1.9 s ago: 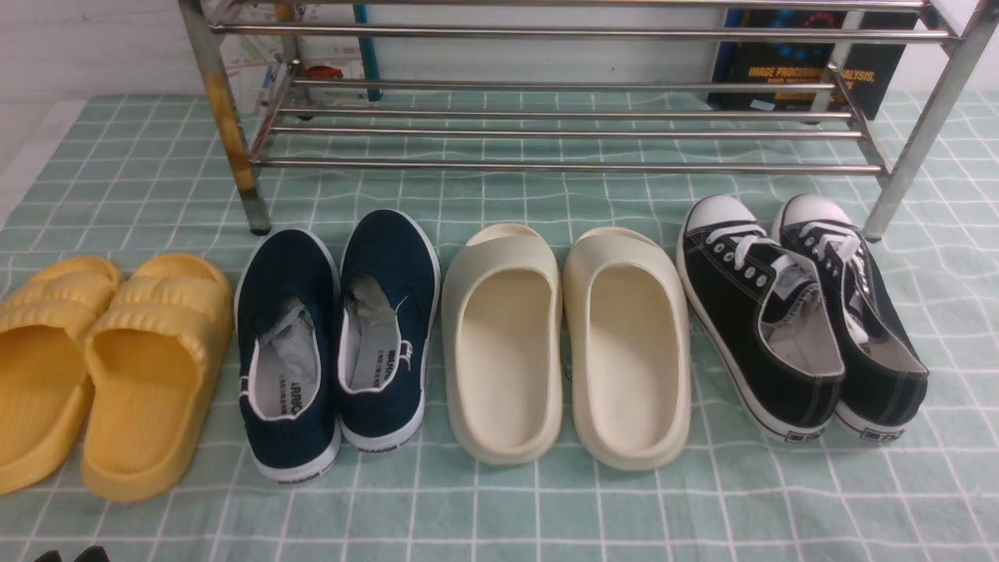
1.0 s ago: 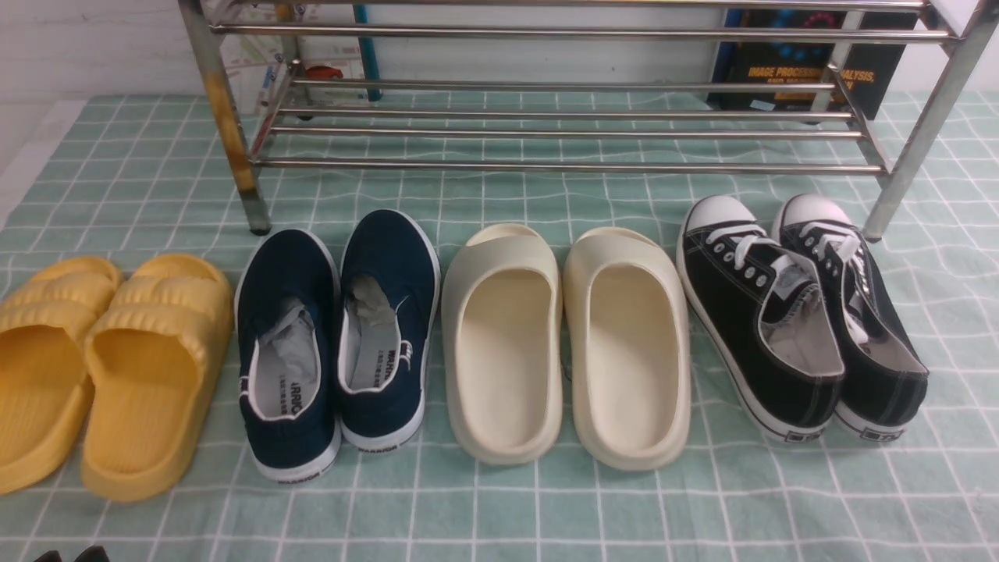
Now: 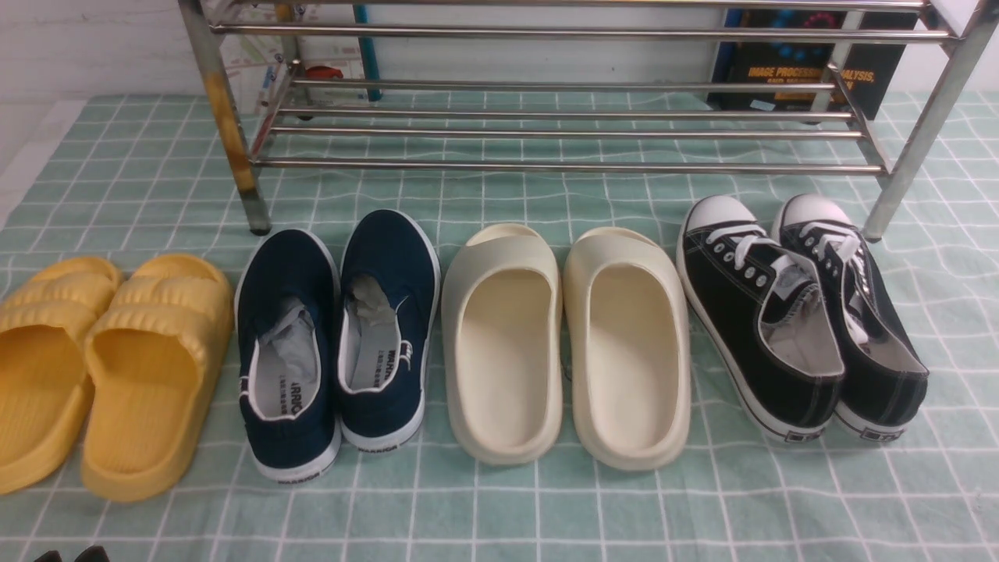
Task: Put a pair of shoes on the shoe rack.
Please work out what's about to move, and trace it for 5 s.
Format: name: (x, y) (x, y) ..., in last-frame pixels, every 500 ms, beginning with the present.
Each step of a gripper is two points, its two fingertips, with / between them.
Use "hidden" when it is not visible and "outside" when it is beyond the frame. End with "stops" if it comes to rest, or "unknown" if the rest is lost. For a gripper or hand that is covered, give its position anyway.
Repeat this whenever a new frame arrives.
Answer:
black lace-up sneaker: (760, 317) (760, 317) (760, 317) (760, 317) (761, 317) (760, 287) (757, 212) (701, 137) (685, 117) stops
black lace-up sneaker: (849, 317) (849, 317) (849, 317) (849, 317) (849, 317) (849, 317) (849, 317) (849, 317) (849, 317) (849, 317) (861, 272)
robot's right gripper: outside outside outside (984, 289)/(987, 289) (754, 357)/(800, 342) (748, 352)/(750, 352) (732, 241)/(734, 241) (680, 162)/(682, 161) (668, 135)/(679, 131) (700, 94)/(755, 79) (819, 341)/(877, 328)

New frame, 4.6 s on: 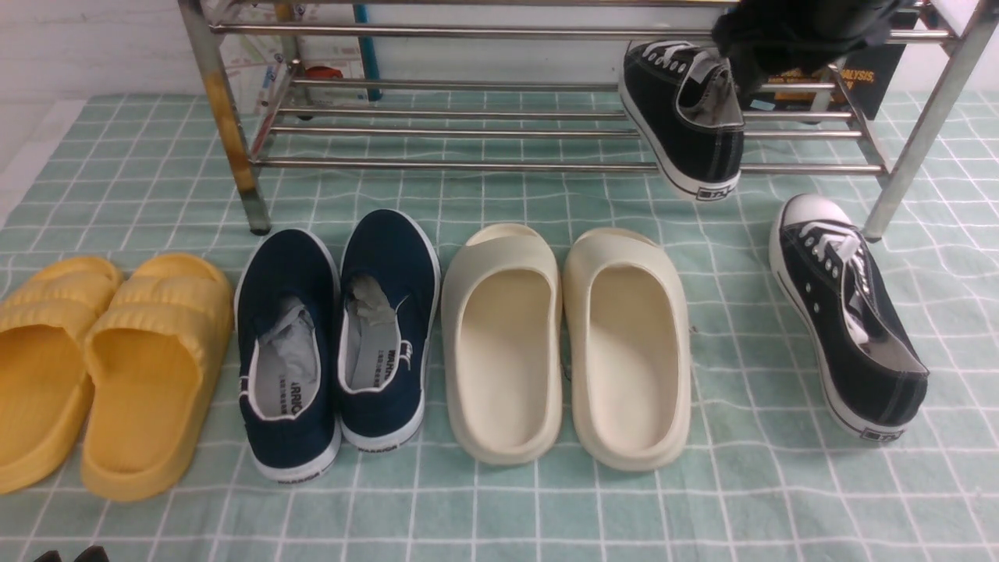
black lace-up sneaker: (849, 317) (864, 261) (878, 205) (860, 150) (806, 115) (784, 112) stops
robot's right gripper: (736, 88)/(792, 72) (814, 353)/(868, 344) (890, 327)/(894, 326) (819, 181)/(822, 180) (774, 137)/(777, 137) (741, 125)/(780, 118) (850, 30)/(876, 28) outside outside outside outside

